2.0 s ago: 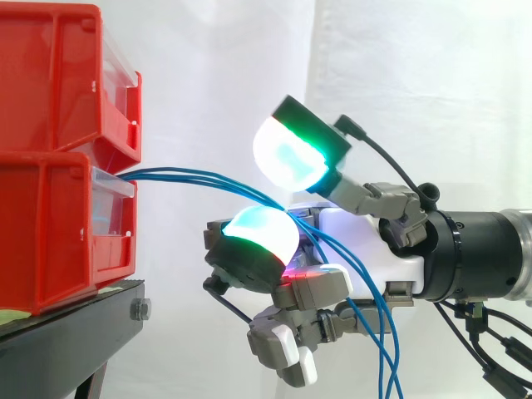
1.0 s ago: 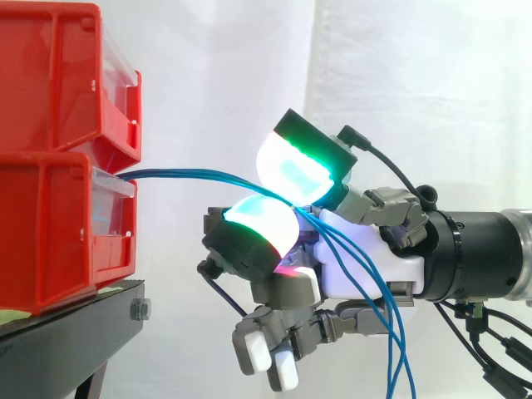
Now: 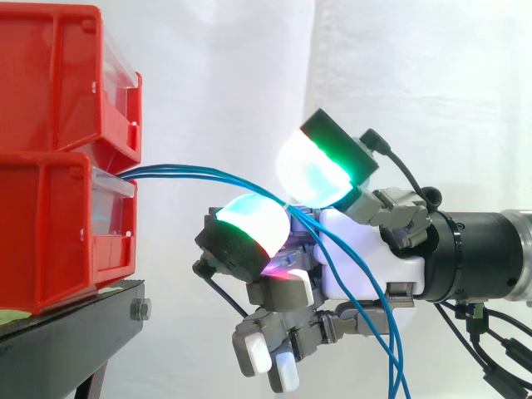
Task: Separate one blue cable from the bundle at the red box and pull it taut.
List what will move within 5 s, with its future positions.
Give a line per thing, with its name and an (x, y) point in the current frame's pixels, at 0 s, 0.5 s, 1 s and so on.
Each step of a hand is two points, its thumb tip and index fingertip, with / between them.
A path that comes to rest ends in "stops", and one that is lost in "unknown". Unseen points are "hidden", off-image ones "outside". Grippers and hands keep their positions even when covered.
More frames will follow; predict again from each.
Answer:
blue cable: (303, 218) (298, 220) (301, 221) (306, 220) (304, 221) (304, 221) (304, 221) (301, 224) (298, 226) (296, 226) (293, 229)
blue cable with tape tag: (305, 219) (301, 221) (303, 222) (310, 223) (307, 222) (307, 222) (306, 223) (306, 227) (304, 230) (301, 231) (296, 233)
robot hand with glowing fingertips: (295, 195)/(266, 200) (289, 203)/(268, 203) (308, 227)/(270, 204) (290, 191)/(271, 206) (290, 200)/(272, 206) (304, 225)/(274, 206) (314, 233)/(271, 206) (301, 214)/(267, 209) (300, 215)/(266, 212) (309, 231)/(269, 214) (274, 205)/(266, 215)

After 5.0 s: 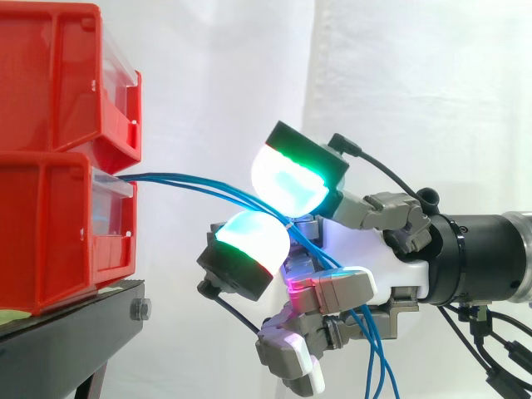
blue cable: (293, 229) (291, 231) (290, 233) (287, 237) (283, 242) (278, 246) (275, 247) stops
blue cable with tape tag: (296, 233) (294, 233) (293, 234) (296, 237) (300, 240) (303, 243) (295, 258) (283, 277) (301, 253) (236, 270) (225, 277)
blue cable: (293, 227) (293, 230) (292, 232) (294, 234) (296, 236) (298, 237) (278, 250) (252, 266) (268, 259) (255, 265) (251, 268)
robot hand with glowing fingertips: (274, 205)/(266, 215) (272, 211)/(268, 219) (270, 216)/(269, 223) (269, 213)/(269, 226) (267, 208)/(268, 229) (265, 203)/(267, 232) (281, 233)/(267, 235) (300, 271)/(267, 237) (278, 221)/(268, 237) (310, 280)/(268, 238) (279, 226)/(264, 238)

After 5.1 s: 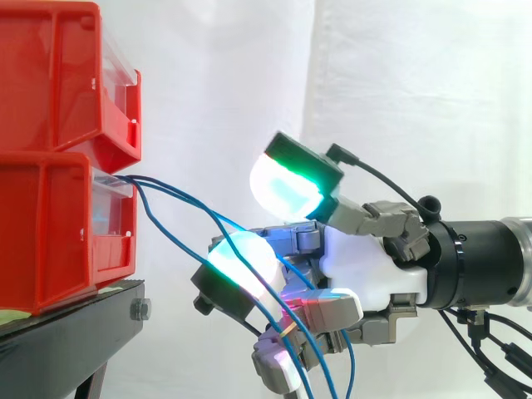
blue cable: (273, 250) (269, 247) (275, 239) (279, 237) (279, 246) (281, 251) (286, 251) (287, 253) (287, 254) (287, 256) (287, 260)
robot hand with glowing fingertips: (270, 209)/(263, 238) (274, 209)/(264, 229) (283, 199)/(267, 223) (292, 201)/(271, 228) (302, 220)/(275, 249) (302, 229)/(273, 261) (288, 225)/(264, 259) (279, 228)/(260, 259) (280, 237)/(263, 259) (280, 246)/(267, 259) (283, 254)/(267, 257)

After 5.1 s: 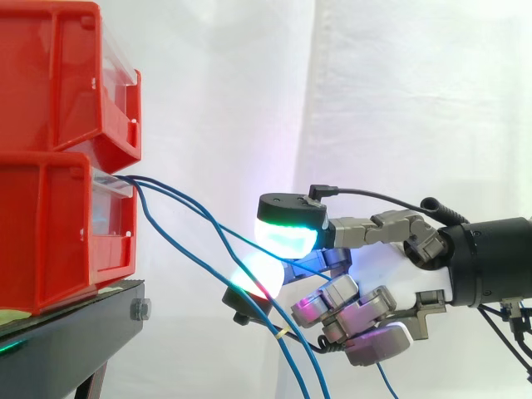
blue cable: (288, 261) (301, 227) (312, 211) (321, 216) (332, 220) (349, 223) (346, 234) stops
blue cable with tape tag: (224, 279) (221, 281) (217, 284) (209, 285) (199, 288) (194, 289) (179, 291) stops
blue cable: (241, 265) (241, 264) (241, 263) (239, 263) (233, 264) (227, 265) (220, 265) stops
robot hand with glowing fingertips: (283, 255)/(267, 257) (283, 216)/(264, 214) (303, 203)/(282, 200) (332, 218)/(312, 215) (375, 235)/(356, 233) (435, 248)/(417, 247) (443, 273)/(421, 267) (435, 266)/(412, 259) stops

